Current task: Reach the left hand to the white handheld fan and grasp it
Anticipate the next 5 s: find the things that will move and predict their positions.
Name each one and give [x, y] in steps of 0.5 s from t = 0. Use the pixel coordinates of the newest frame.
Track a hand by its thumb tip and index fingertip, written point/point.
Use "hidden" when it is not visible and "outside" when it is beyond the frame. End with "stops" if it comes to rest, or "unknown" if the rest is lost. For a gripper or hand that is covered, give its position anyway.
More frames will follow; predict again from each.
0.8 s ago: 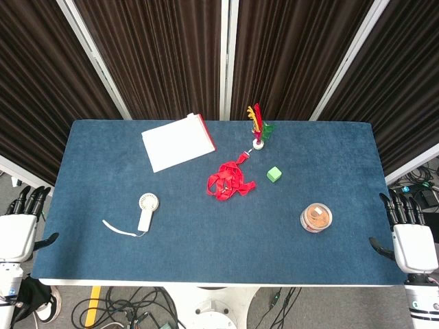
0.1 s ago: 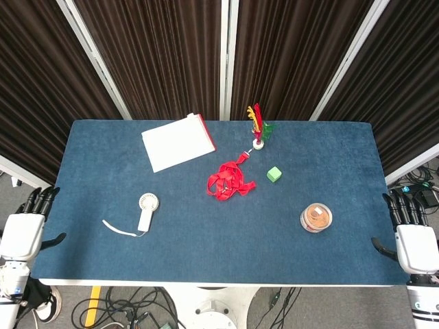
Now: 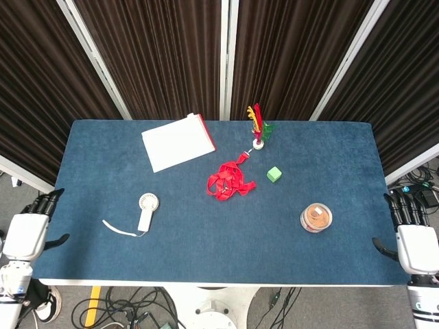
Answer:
left robot hand: [69, 235]/[63, 190] [107, 236]/[116, 206] [131, 239]/[143, 215] [132, 237]/[142, 213] [132, 236]/[142, 212] [133, 236]/[144, 212] [134, 236]/[145, 213] [134, 236]/[145, 213] [128, 230]/[138, 205] [103, 220]/[107, 192] [71, 226]/[64, 189]
right robot hand: [374, 239]/[385, 195] [376, 236]/[389, 191] [380, 233]/[395, 188] [380, 233]/[396, 188] [380, 233]/[395, 188] [380, 233]/[395, 188] [380, 233]/[395, 189] [380, 234]/[394, 190] [379, 234]/[393, 190] stops

